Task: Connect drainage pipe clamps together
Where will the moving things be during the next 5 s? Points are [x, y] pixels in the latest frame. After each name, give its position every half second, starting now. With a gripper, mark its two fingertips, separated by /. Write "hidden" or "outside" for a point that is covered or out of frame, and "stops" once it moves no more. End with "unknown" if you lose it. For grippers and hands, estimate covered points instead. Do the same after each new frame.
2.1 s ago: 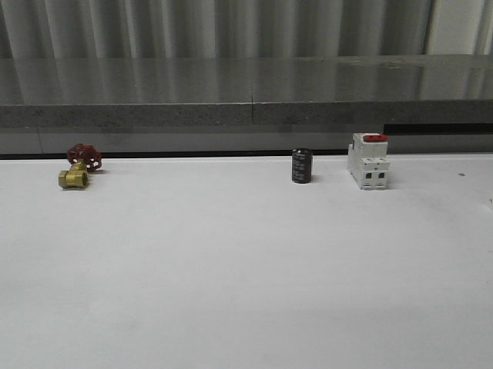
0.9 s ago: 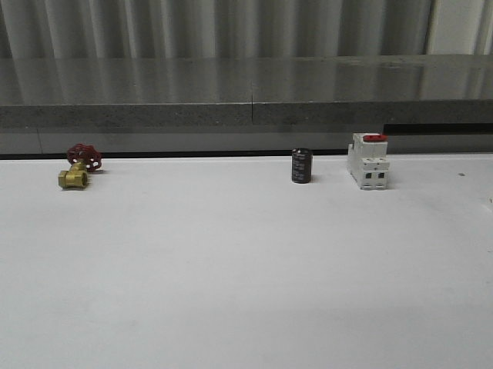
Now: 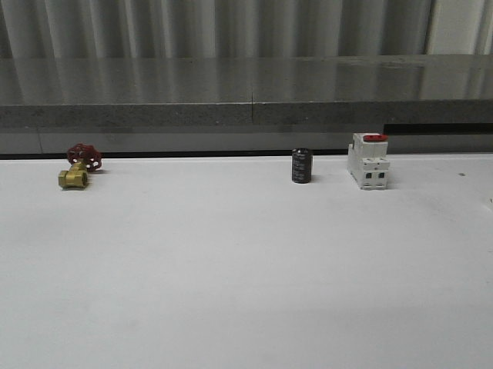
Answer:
white half-ring pipe clamp: hidden hidden hidden hidden hidden hidden hidden hidden hidden [103, 147] [157, 217]
robot's left gripper: outside outside outside outside outside outside outside outside outside [67, 156]/[82, 154] [126, 223]/[141, 222]

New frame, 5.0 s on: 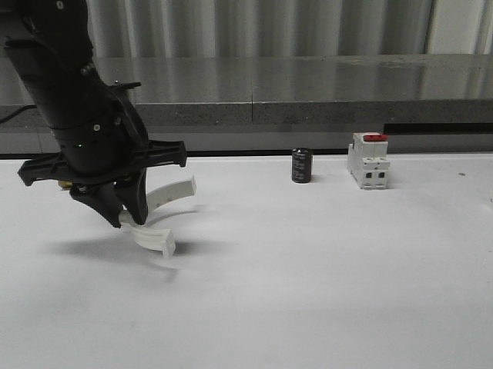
white half-ring pipe clamp: [157, 217] [158, 218] [156, 229] stops
robot's left gripper: [126, 223]/[141, 222] [127, 223]/[141, 222] [126, 234]/[140, 233] [112, 234]/[150, 233] [104, 153]/[150, 152] outside/[2, 42] outside stops

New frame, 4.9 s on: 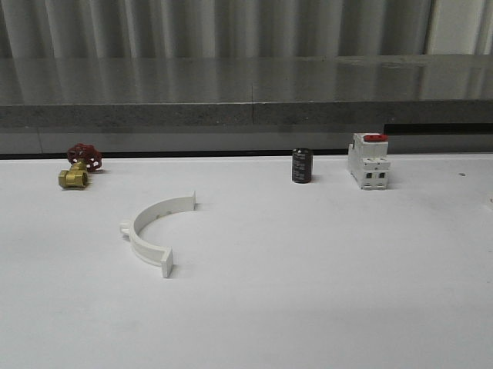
white half-ring pipe clamp: hidden hidden hidden hidden hidden hidden [487, 152] [418, 139] [307, 180] [253, 207] [230, 228]
robot's right gripper: outside outside outside outside outside outside outside [473, 140]/[491, 145] [322, 203]/[343, 207] [252, 209]/[270, 211] [248, 230]/[266, 232]

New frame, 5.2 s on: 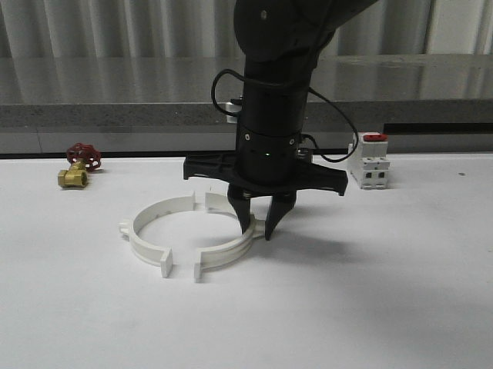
white half-ring pipe clamp: [230, 234] [220, 230] [215, 229] [212, 228] [211, 230] stops
robot's right gripper: [247, 234]/[265, 236] [239, 231]/[257, 234] [233, 229]/[251, 233] [231, 229]/[249, 233] [228, 227]/[248, 232] [214, 221]/[254, 230] [265, 125]/[306, 131] outside outside stops

